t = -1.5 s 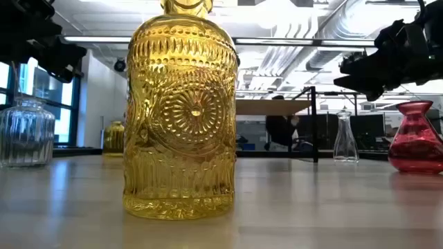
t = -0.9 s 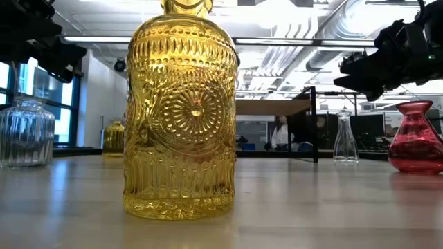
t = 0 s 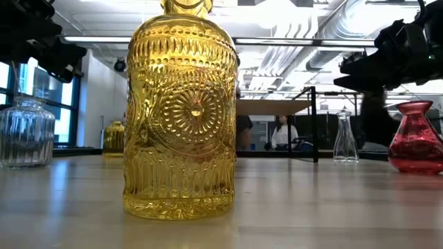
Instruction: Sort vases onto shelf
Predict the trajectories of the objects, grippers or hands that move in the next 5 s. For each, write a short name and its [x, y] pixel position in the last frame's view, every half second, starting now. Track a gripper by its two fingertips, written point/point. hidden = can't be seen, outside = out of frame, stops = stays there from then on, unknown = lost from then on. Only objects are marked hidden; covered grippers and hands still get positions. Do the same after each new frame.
robot's left gripper: [85, 51]/[60, 31] [85, 51]/[60, 31] [87, 51]/[64, 32] [96, 53]/[80, 37] [104, 32]/[101, 19] [112, 30]/[116, 23] [118, 72]/[124, 68] [114, 91]/[120, 90] [118, 108]/[124, 107] [118, 118]/[125, 117] [119, 118]/[126, 117]

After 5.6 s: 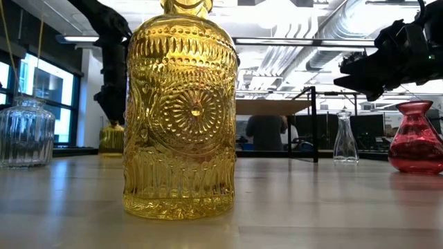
small yellow glass vase: [112, 138] [116, 138] [116, 138] [113, 128] [114, 113] [122, 95] [128, 80] hidden hidden hidden hidden
robot's left gripper: [116, 125]/[122, 124] [121, 125]/[124, 124] [121, 124]/[122, 124] [118, 115]/[118, 115] [109, 95]/[109, 95] [118, 73]/[118, 73] [132, 63]/[133, 63] [157, 60]/[157, 60] [175, 62]/[175, 62] [177, 69]/[177, 69] [179, 71]/[179, 71]

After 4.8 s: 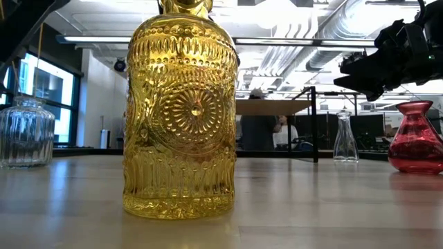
robot's left gripper: [179, 70]/[180, 70] [180, 75]/[180, 74] [179, 75]/[180, 75] [180, 75]/[180, 74] [179, 75]/[180, 75] [179, 64]/[180, 64] [191, 34]/[192, 31] [191, 28]/[191, 24] [168, 3]/outside [184, 9]/[181, 1] [205, 29]/[204, 24]

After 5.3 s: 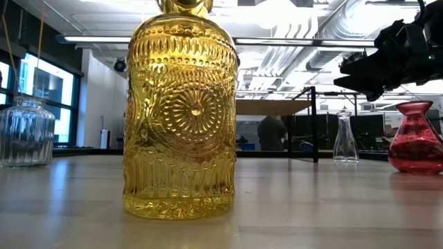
robot's left gripper: [205, 52]/[203, 49] [206, 74]/[205, 71] [202, 76]/[200, 73] [204, 87]/[203, 85] [205, 84]/[205, 84] [202, 68]/[202, 68] [199, 49]/[199, 49] [202, 31]/[202, 31] [204, 40]/[203, 40] [209, 46]/[208, 46] [207, 55]/[206, 55]

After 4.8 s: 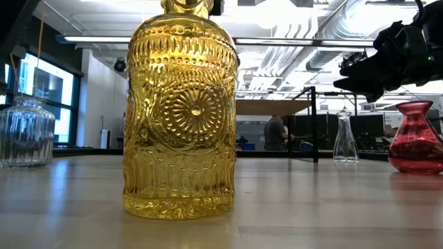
robot's left gripper: [207, 51]/[207, 51] [206, 56]/[206, 56] [206, 57]/[205, 57] [207, 56]/[206, 57] [210, 54]/[208, 56] [207, 53]/[206, 54] [203, 40]/[203, 41] outside outside outside outside
robot's right gripper: [340, 74]/[334, 84] [340, 74]/[334, 84] [340, 74]/[334, 84] [340, 74]/[334, 84] [340, 74]/[334, 84] [340, 74]/[334, 84] [340, 74]/[334, 84] [340, 74]/[334, 84] [339, 73]/[334, 83] [338, 36]/[332, 56] outside

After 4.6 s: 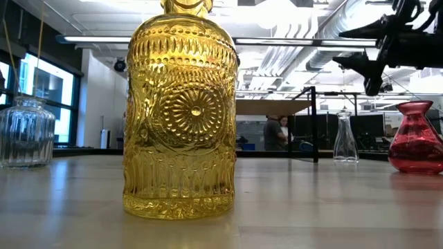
red glass vase: [417, 138] [417, 138] [417, 138] [417, 138] [417, 138] [417, 138] [417, 138] [417, 138] [416, 137] [410, 133] [375, 102]
robot's right gripper: [337, 37]/[332, 57] outside outside/[370, 14] [395, 42]/[407, 58] [401, 65]/[414, 79] [403, 87]/[414, 96] [401, 104]/[412, 108] [403, 113]/[413, 115] [409, 118]/[413, 119] [415, 114]/[415, 114] [383, 88]/[383, 88]

